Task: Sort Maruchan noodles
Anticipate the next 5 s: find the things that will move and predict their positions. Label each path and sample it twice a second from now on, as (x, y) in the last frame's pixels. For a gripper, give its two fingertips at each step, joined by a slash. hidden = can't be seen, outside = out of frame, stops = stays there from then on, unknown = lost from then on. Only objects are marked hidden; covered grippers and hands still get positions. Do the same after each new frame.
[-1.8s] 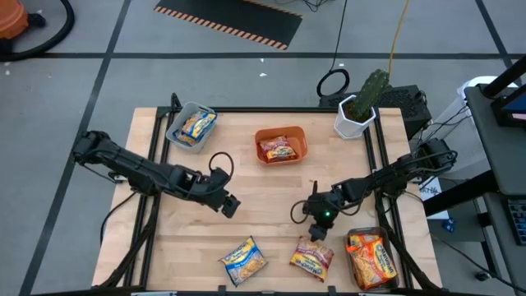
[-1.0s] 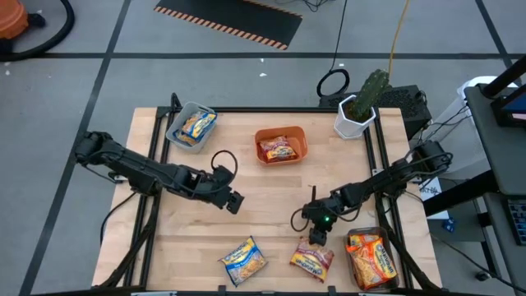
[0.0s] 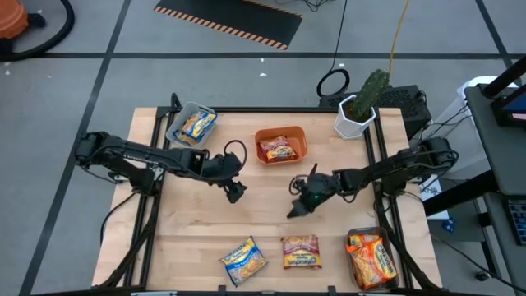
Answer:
red Maruchan noodle packet: (301, 252) (301, 252) (301, 252) (301, 252) (301, 252) (297, 252) (293, 247) (286, 219) (282, 186) (283, 158) (285, 149)
robot's left gripper: (239, 175)/(246, 188) (236, 175)/(242, 188) (234, 176)/(243, 187) (233, 184)/(243, 195) (233, 194)/(243, 204) (237, 199)/(248, 209) (241, 197)/(251, 207) (246, 193)/(258, 201) (264, 181)/(274, 181) (271, 170)/(278, 165) (275, 156)/(280, 148)
robot's right gripper: (287, 218)/(287, 218) (290, 203)/(290, 203) (311, 234)/(313, 231) (316, 243)/(316, 237) (314, 244)/(314, 237) (314, 243)/(313, 241) (305, 240)/(305, 240) (296, 218)/(296, 218) (294, 187)/(294, 187) (299, 163)/(299, 163) (300, 152)/(300, 152)

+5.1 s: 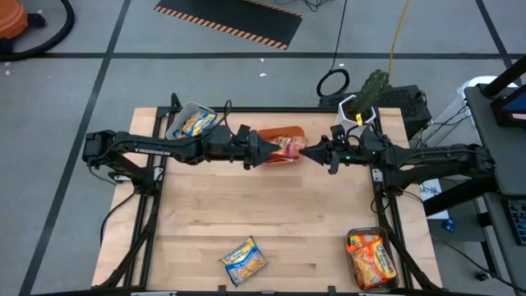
red Maruchan noodle packet: (285, 148) (281, 146) (280, 144) (280, 140) (281, 135) (281, 131) (283, 128) (281, 130) (282, 136) (284, 144) (284, 145)
robot's left gripper: (276, 156)/(280, 148) (276, 152)/(280, 142) (277, 150)/(280, 141) (278, 146)/(280, 142) (278, 144)/(280, 142) (279, 141)/(280, 142) (280, 137)/(280, 139) (280, 139)/(281, 142) (281, 143)/(281, 146) (281, 153)/(282, 157) (281, 153)/(282, 157)
robot's right gripper: (299, 151)/(299, 151) (294, 150)/(294, 150) (290, 150)/(290, 150) (289, 152)/(289, 152) (289, 154)/(289, 153) (289, 160)/(288, 164) (291, 154)/(290, 159) (296, 140)/(294, 146) (301, 139)/(298, 146) (301, 133)/(297, 140) (292, 139)/(289, 145)

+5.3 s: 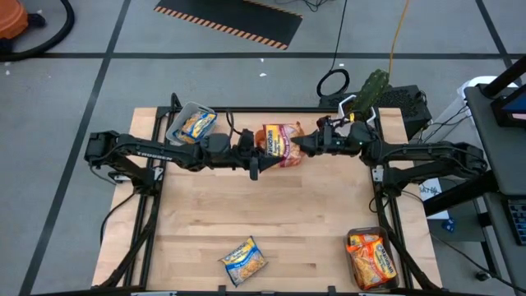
red Maruchan noodle packet: (283, 145) (284, 138) (285, 132) (286, 133) (288, 136) (288, 140) (287, 142) (285, 144) (288, 145) stops
robot's left gripper: (281, 155)/(282, 159) (279, 151)/(282, 155) (257, 133)/(264, 140) (220, 142)/(228, 151) (215, 159)/(223, 170) (222, 160)/(231, 170) (234, 177)/(244, 188) (238, 185)/(248, 195) (223, 208)/(233, 220) (207, 226)/(215, 240) (207, 227)/(216, 238)
robot's right gripper: (291, 139)/(289, 142) (291, 135)/(290, 137) (293, 125)/(293, 127) (294, 125)/(295, 127) (294, 129)/(296, 131) (295, 133)/(297, 135) (290, 136)/(293, 137) (290, 133)/(295, 135) (294, 127)/(298, 129) (297, 131)/(300, 132) (291, 144)/(294, 145)

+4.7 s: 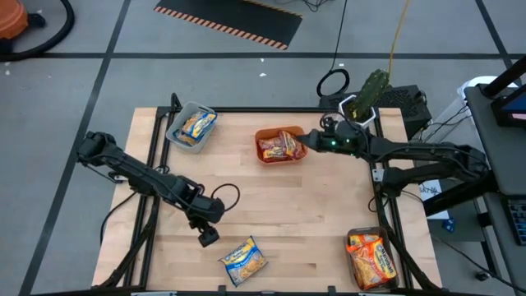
blue Maruchan noodle packet: (244, 261) (244, 261) (244, 261) (244, 261) (245, 261) (247, 257) (246, 231) (232, 207) (239, 185) (247, 165) (252, 151)
robot's left gripper: (206, 229)/(212, 242) (209, 232)/(220, 242) (219, 254)/(226, 267) (218, 253)/(219, 271) (226, 250)/(227, 266) (231, 252)/(231, 252) (237, 216)/(237, 217) (229, 192)/(229, 192) (235, 169)/(235, 169) (239, 149)/(239, 149) (242, 132)/(242, 132)
robot's right gripper: (294, 136)/(297, 138) (291, 150)/(293, 151) (298, 177)/(298, 176) (304, 190)/(302, 187) (304, 192)/(302, 189) (301, 183)/(301, 180) (299, 177)/(301, 176) (288, 172)/(290, 170) (269, 173)/(273, 167) (267, 172)/(274, 160) (268, 168)/(274, 155)

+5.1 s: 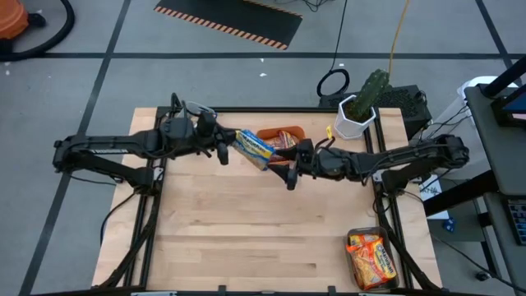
blue Maruchan noodle packet: (253, 149) (264, 144) (269, 142) (272, 138) (282, 130) (286, 127) (287, 129) (284, 128) (278, 127) (273, 125) (244, 118)
robot's left gripper: (243, 131)/(243, 131) (253, 129)/(253, 129) (255, 128)/(255, 128) (254, 128)/(255, 129) (248, 126)/(255, 131) (261, 133)/(266, 139) (275, 133)/(280, 141) (275, 125)/(278, 133) (276, 131)/(277, 135) (271, 124)/(272, 128) (240, 116)/(243, 118)
robot's right gripper: (267, 164)/(274, 152) (267, 153)/(272, 141) (268, 147)/(272, 140) (274, 140)/(275, 136) (282, 137)/(281, 133) (291, 136)/(290, 133) (291, 132)/(290, 130) (289, 134)/(288, 131) (285, 134)/(285, 132) (286, 130)/(286, 127) (295, 128)/(297, 125)

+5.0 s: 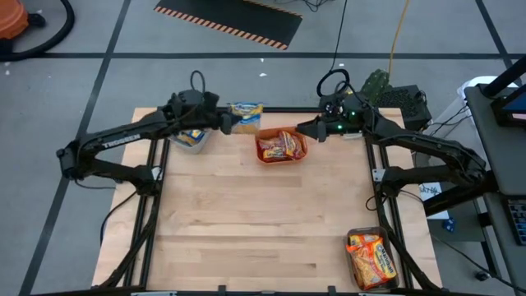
blue Maruchan noodle packet: (244, 118) (201, 104) (188, 116) (188, 121) stops
robot's left gripper: (240, 116)/(243, 118) (196, 103)/(202, 101) (180, 108)/(186, 103) (186, 117)/(190, 112) (183, 119)/(192, 107) (181, 115)/(190, 103) (190, 105)/(202, 107) (204, 111)/(209, 116) (208, 116)/(208, 117) (208, 126)/(208, 127) (210, 145)/(210, 145)
robot's right gripper: (295, 128)/(297, 125) (303, 132)/(304, 128) (306, 137)/(305, 133) (307, 139)/(305, 133) (307, 138)/(306, 133) (307, 136)/(306, 131) (305, 127)/(304, 123) (299, 130)/(299, 130) (299, 131)/(299, 131) (300, 133)/(300, 133) (308, 142)/(308, 142)

